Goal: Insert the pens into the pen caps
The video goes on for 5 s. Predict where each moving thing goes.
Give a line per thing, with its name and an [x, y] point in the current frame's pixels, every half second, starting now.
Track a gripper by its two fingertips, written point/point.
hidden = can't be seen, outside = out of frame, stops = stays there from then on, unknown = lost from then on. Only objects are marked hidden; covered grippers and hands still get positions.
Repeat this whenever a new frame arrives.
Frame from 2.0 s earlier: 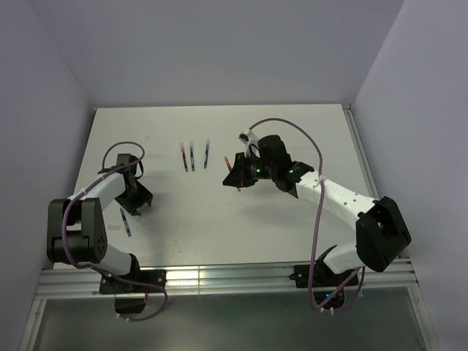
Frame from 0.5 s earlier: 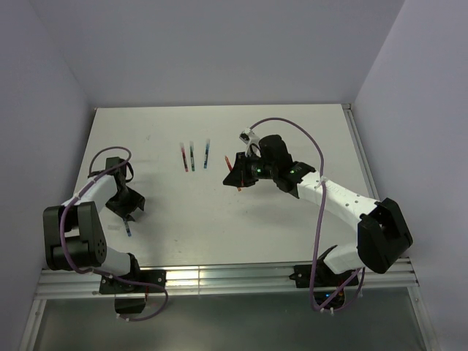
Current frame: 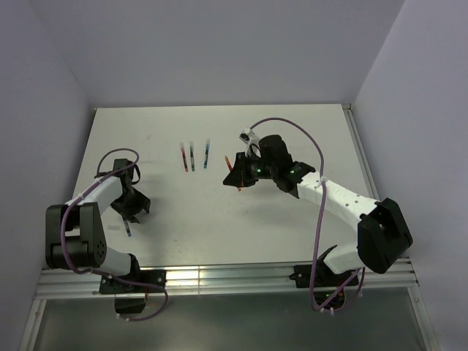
robot's left gripper: [138, 222]/[146, 212] [149, 212]/[158, 204] [161, 203]/[171, 193] [166, 191]/[177, 180] [162, 180]/[168, 175] [166, 186]/[172, 184] [168, 187]/[170, 186] [169, 195]/[170, 194] [177, 198]/[177, 198] [173, 191]/[177, 187] [175, 189]/[181, 185]

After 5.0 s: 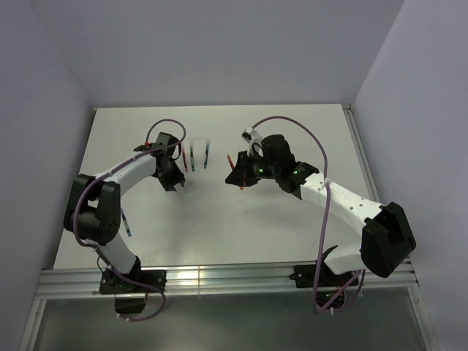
orange pen: [235, 172] [235, 172] [235, 172] [235, 172] [235, 172] [233, 166] [226, 149] [221, 140] stops
clear pen cap: [182, 190] [182, 190] [182, 190] [182, 190] [184, 192] [196, 166] [203, 111] [202, 108] [206, 110] [209, 111] [211, 112]
robot's left gripper: [175, 189]/[181, 185] [178, 192]/[185, 188] [179, 192]/[185, 188] [179, 193]/[185, 190] [181, 193]/[184, 192] [189, 184]/[191, 182] [200, 107]/[201, 105] [199, 101]/[199, 100] [206, 106]/[206, 106] [207, 107]/[207, 106] [210, 109]/[210, 108]
robot's right gripper: [226, 181]/[227, 180] [226, 181]/[227, 180] [227, 181]/[227, 180] [227, 180]/[227, 180] [227, 180]/[228, 180] [226, 179]/[227, 179] [215, 160]/[215, 159] [208, 148]/[208, 147] stops

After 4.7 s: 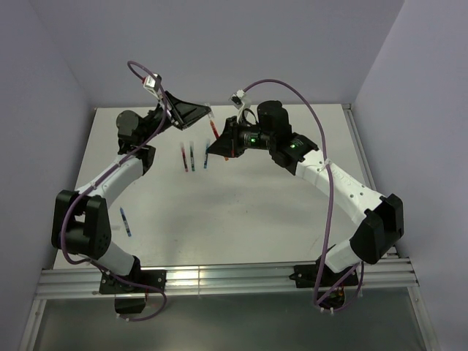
orange pen: [219, 139] [220, 139] [225, 138] [232, 140] [238, 144] [238, 146] [235, 146] [236, 141] [242, 127] [241, 123] [231, 138]
clear pen cap: [210, 112] [211, 112] [217, 114] [225, 117] [231, 121] [232, 124] [228, 124] [231, 118] [240, 106] [239, 100] [225, 113]
robot's left gripper: [209, 108]/[209, 107] [211, 109]/[211, 108] [216, 113]/[216, 112] [226, 116]/[226, 116] [232, 121]/[233, 121] [232, 125]/[233, 124] [227, 124]/[228, 124] [227, 124]/[228, 124] [239, 159]/[239, 159] [211, 122]/[214, 126] [215, 109]/[220, 111]
robot's right gripper: [208, 150]/[208, 150] [210, 150]/[210, 150] [213, 147]/[214, 147] [222, 148]/[223, 148] [229, 151]/[230, 151] [232, 152]/[233, 152] [226, 153]/[227, 152] [222, 153]/[223, 153] [235, 115]/[235, 115] [226, 134]/[227, 133] [219, 147]/[219, 146]

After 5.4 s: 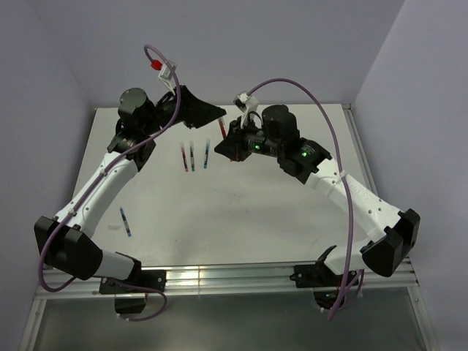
robot's left gripper: [219, 109]/[225, 110] [223, 111]/[226, 112] [224, 113]/[224, 114] [223, 116]/[223, 117] [223, 118]/[223, 119] [226, 114]/[227, 115] [224, 111]/[225, 111] [228, 116]/[229, 117] [228, 117]/[229, 118] [226, 119]/[227, 119] [223, 117]/[225, 117]

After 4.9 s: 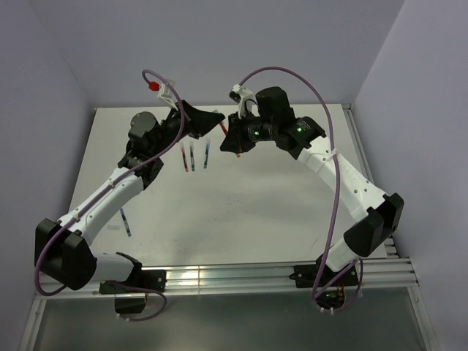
orange pen: [229, 138] [225, 149] [219, 153] [220, 151] [222, 151] [223, 151] [226, 149] [226, 143] [225, 143] [224, 145] [227, 143]
clear pen cap: [218, 117] [214, 126] [210, 131] [210, 129] [213, 128] [214, 128] [219, 125] [219, 121] [216, 121] [214, 123] [211, 123]
robot's left gripper: [224, 118]/[225, 117] [217, 126]/[218, 126] [213, 130]/[214, 130] [214, 128]/[214, 128] [217, 128]/[217, 128] [219, 128]/[219, 128] [224, 126]/[225, 126] [223, 121]/[225, 121] [219, 120]/[221, 120] [221, 124]/[222, 124] [216, 125]/[217, 126]
robot's right gripper: [221, 146]/[222, 145] [215, 132]/[222, 128] [221, 140]/[230, 135] [215, 154]/[223, 149] [215, 159]/[220, 156] [216, 158]/[217, 158] [220, 154]/[221, 154] [223, 147]/[225, 147] [219, 146]/[221, 145] [216, 151]/[217, 151] [220, 145]/[221, 145]

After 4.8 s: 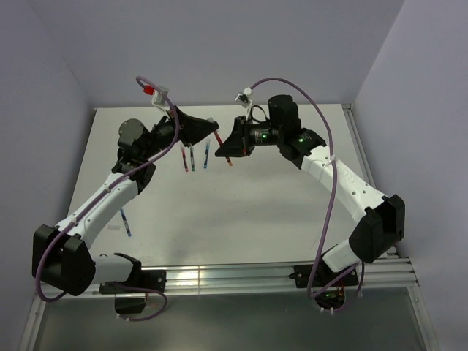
orange pen: [223, 147] [228, 139] [225, 135] [224, 135] [224, 143] [211, 146] [213, 157] [219, 159] stops
clear pen cap: [213, 124] [210, 119] [212, 113] [215, 113] [216, 121] [205, 126] [212, 142] [220, 145] [222, 147] stops
robot's left gripper: [218, 125]/[219, 126] [216, 126]/[217, 126] [220, 118]/[221, 117] [219, 119]/[220, 119] [219, 125]/[220, 125] [205, 129]/[207, 128] [211, 146]/[213, 146] [220, 148]/[223, 148] [217, 143]/[224, 143] [147, 145]/[158, 137] [106, 200]/[114, 189]
robot's right gripper: [216, 151]/[217, 150] [223, 141]/[224, 140] [219, 138]/[220, 137] [222, 137]/[223, 136] [218, 136]/[225, 132] [229, 141]/[240, 136] [238, 141]/[249, 137] [238, 141]/[249, 137] [238, 141]/[250, 138] [239, 154]/[250, 152] [234, 183]/[244, 181]

